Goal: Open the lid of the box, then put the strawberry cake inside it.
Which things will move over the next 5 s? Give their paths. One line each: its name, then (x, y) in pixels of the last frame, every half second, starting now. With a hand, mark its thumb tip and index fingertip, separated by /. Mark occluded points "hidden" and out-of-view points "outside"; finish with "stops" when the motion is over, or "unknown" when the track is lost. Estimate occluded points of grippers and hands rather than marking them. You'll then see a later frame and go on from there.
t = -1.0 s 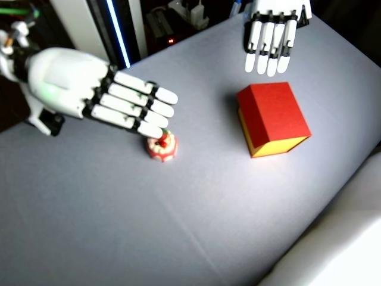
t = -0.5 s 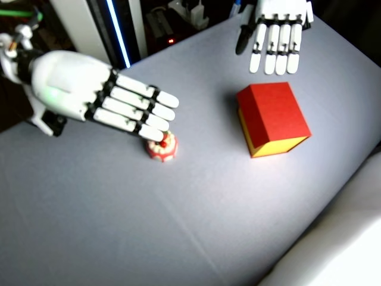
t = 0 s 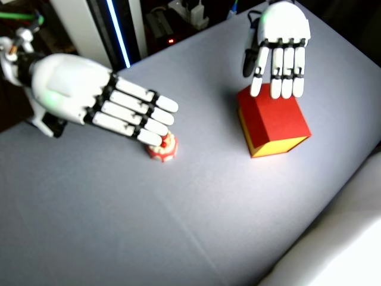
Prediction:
red and yellow lidded box: (273, 120) (273, 120) (274, 122) (277, 124) (284, 120) (302, 117) (299, 122) (280, 128) stops
toy strawberry cake: (162, 146) (162, 146) (162, 146) (162, 146) (162, 146) (162, 146) (162, 146) (162, 146) (162, 146) hidden (182, 133)
left robot hand: (128, 110)/(176, 108) (127, 111)/(175, 111) (127, 114)/(173, 114) (126, 115)/(172, 115) (125, 116)/(170, 117) (125, 116)/(170, 117) (131, 118)/(175, 120) (145, 126)/(186, 126) (154, 134)/(189, 141) (155, 136)/(173, 142) (177, 122)/(198, 126)
right robot hand: (246, 75)/(254, 95) (248, 91)/(258, 114) (246, 94)/(270, 116) (255, 89)/(293, 107) (276, 68)/(335, 84) (307, 61)/(378, 64) (297, 60)/(353, 61) (269, 54)/(290, 66) (257, 46)/(261, 68) stops

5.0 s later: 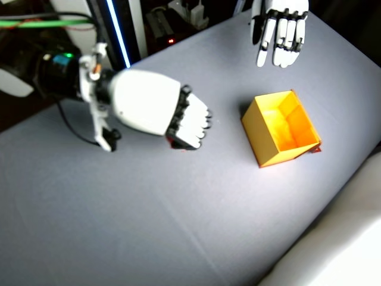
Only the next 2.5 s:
toy strawberry cake: (182, 133) (231, 124) (261, 118) (279, 114) (282, 128) (282, 135)
left robot hand: (177, 122)/(198, 126) (226, 113)/(249, 117) (256, 106)/(280, 110) (275, 101)/(298, 104) (287, 93)/(333, 86) (288, 81)/(348, 65)
right robot hand: (255, 44)/(260, 66) (248, 46)/(255, 67) (245, 53)/(252, 72) (245, 62)/(251, 81) stops

